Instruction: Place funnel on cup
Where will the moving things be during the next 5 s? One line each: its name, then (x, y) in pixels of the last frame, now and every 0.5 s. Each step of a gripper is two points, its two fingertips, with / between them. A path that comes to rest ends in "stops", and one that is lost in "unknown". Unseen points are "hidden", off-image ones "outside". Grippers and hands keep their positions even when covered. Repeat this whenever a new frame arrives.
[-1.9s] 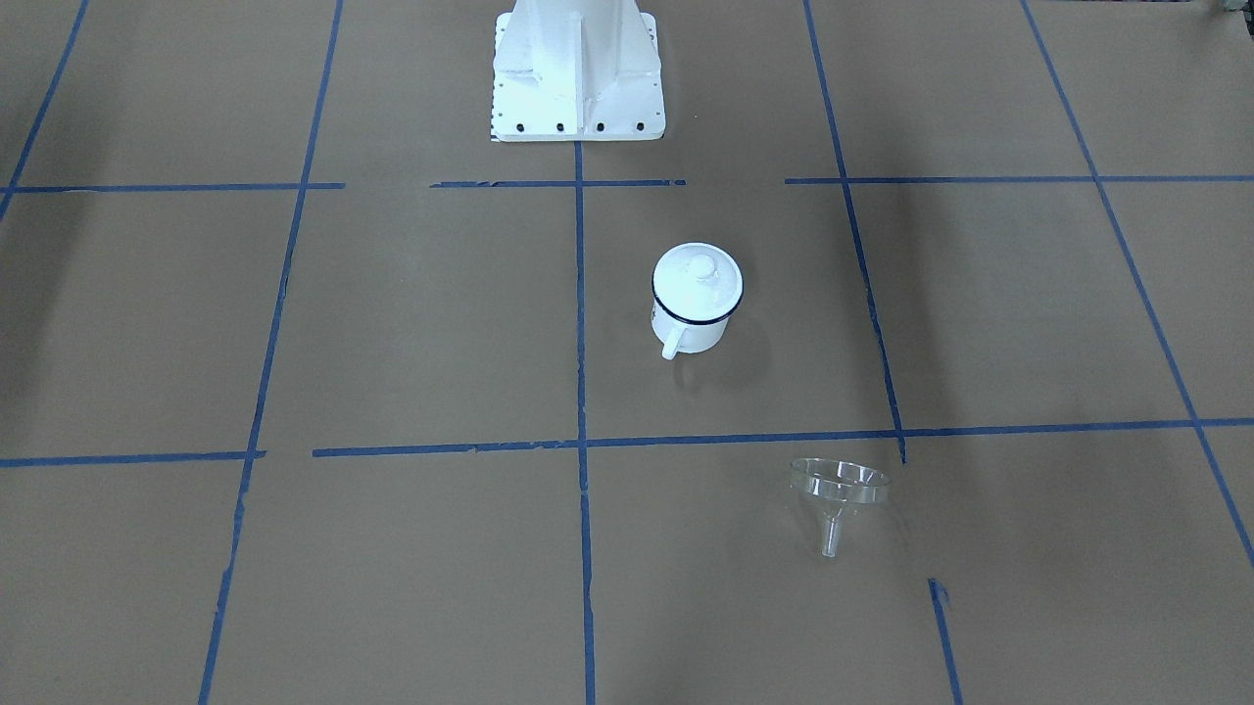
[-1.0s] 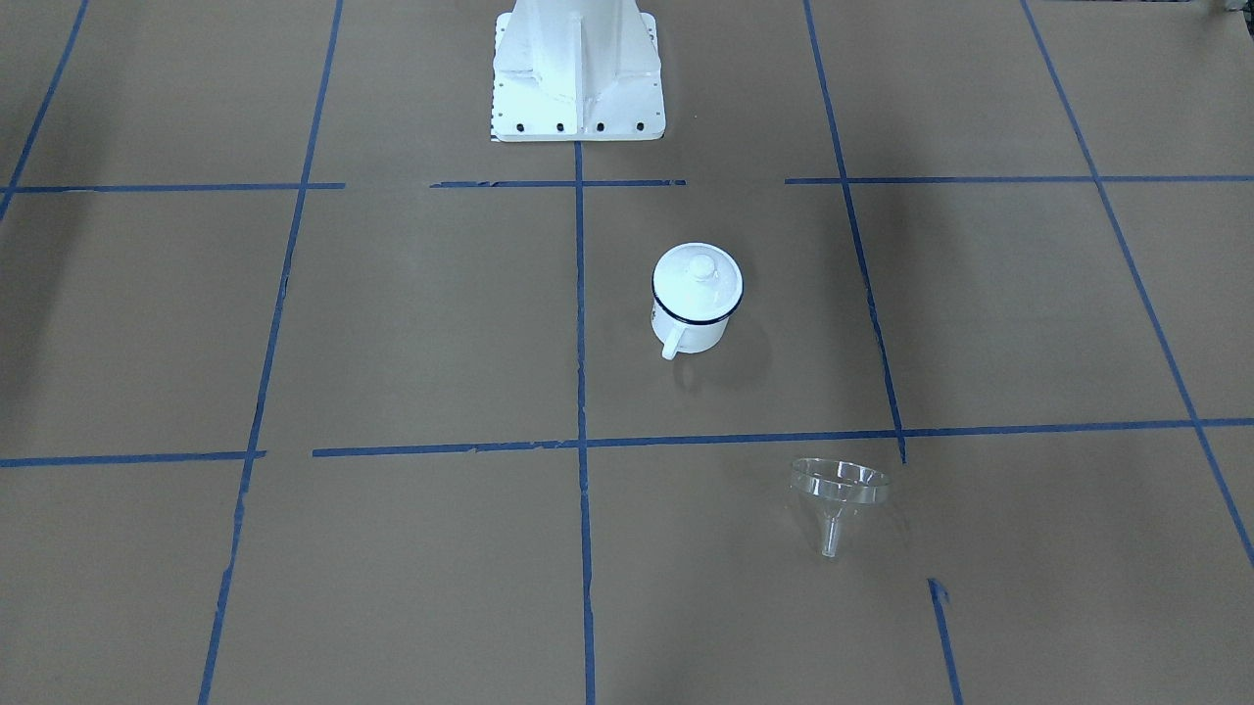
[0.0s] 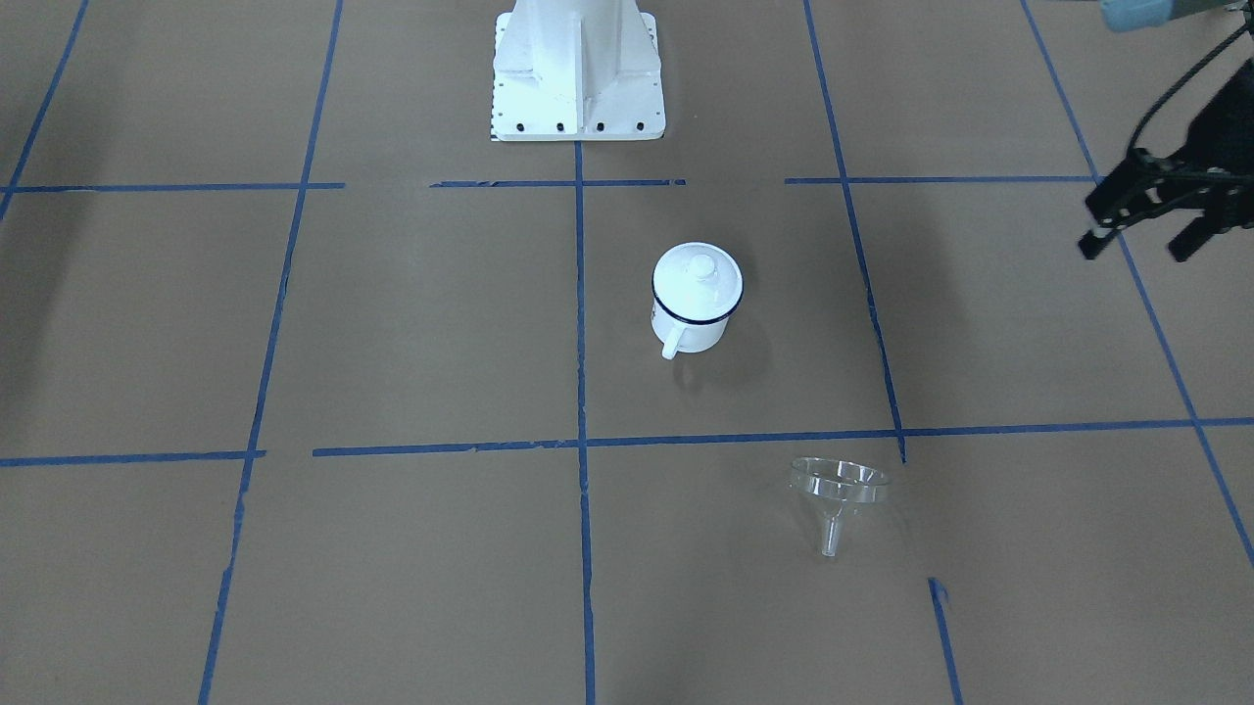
white round lid: (698, 276) (698, 276) (698, 276) (698, 276) (698, 276) (706, 273) (731, 265) (755, 258) (792, 268) (833, 304) (826, 319)
robot's left gripper: (1111, 264)/(1026, 260) (920, 260)/(834, 252) (782, 251)/(704, 250) (745, 270)/(674, 270) (729, 270)/(677, 270) (720, 269)/(682, 269) (716, 262)/(689, 262) (770, 235)/(740, 235) (841, 255)/(814, 254) (856, 299)/(831, 299) (859, 311)/(832, 311)

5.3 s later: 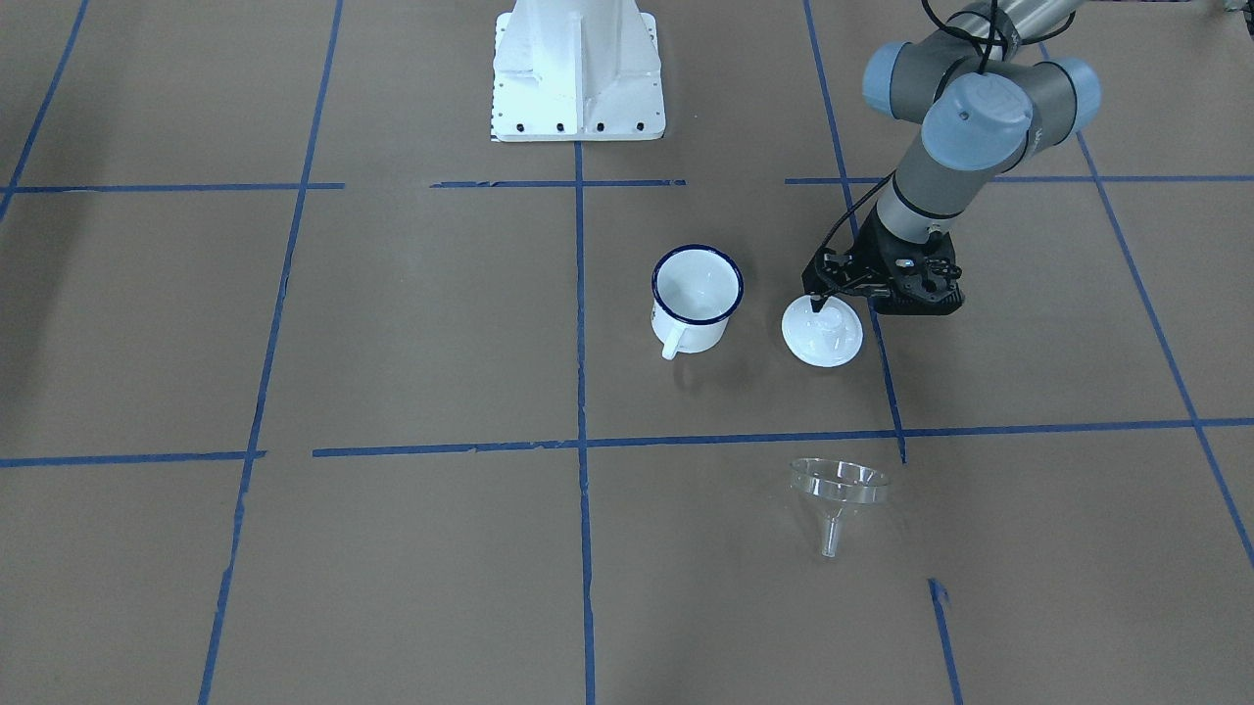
clear funnel: (837, 495) (837, 495) (837, 495) (837, 495) (837, 495) (843, 448) (850, 395) (845, 340) (781, 274) (731, 230) (716, 250)
robot's left gripper: (876, 308)/(815, 307) (889, 316)/(826, 330) (871, 390)/(831, 430) (848, 452)/(822, 499) (840, 478)/(819, 522) (834, 507)/(829, 517) (849, 480)/(848, 484) (831, 343)/(827, 346) (731, 253)/(726, 255) (677, 235)/(671, 237) (667, 258)/(661, 260)

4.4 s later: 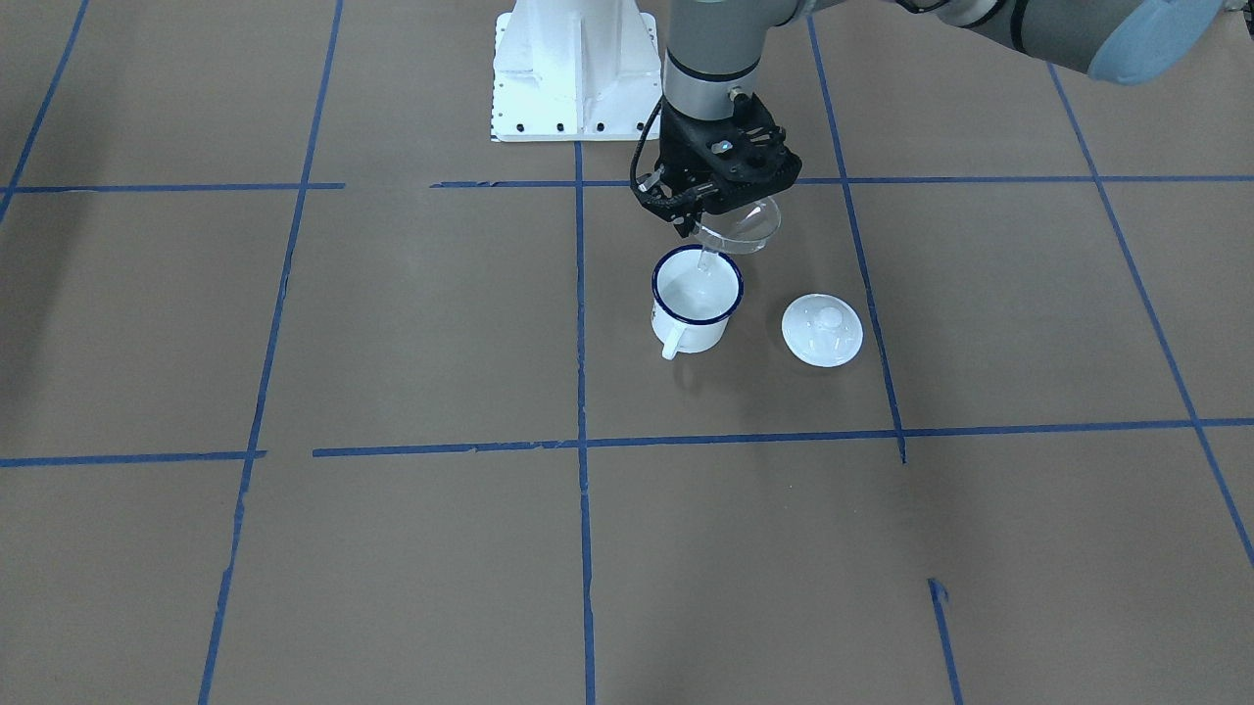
clear funnel: (735, 225) (720, 245) (706, 264) (696, 278) stops
robot's left gripper: (686, 233)/(680, 235) (667, 250)/(662, 252) (678, 270)/(654, 278) (703, 251)/(634, 272) (782, 269)/(704, 276) (1064, 312)/(975, 306) outside/(1248, 274) outside outside stops

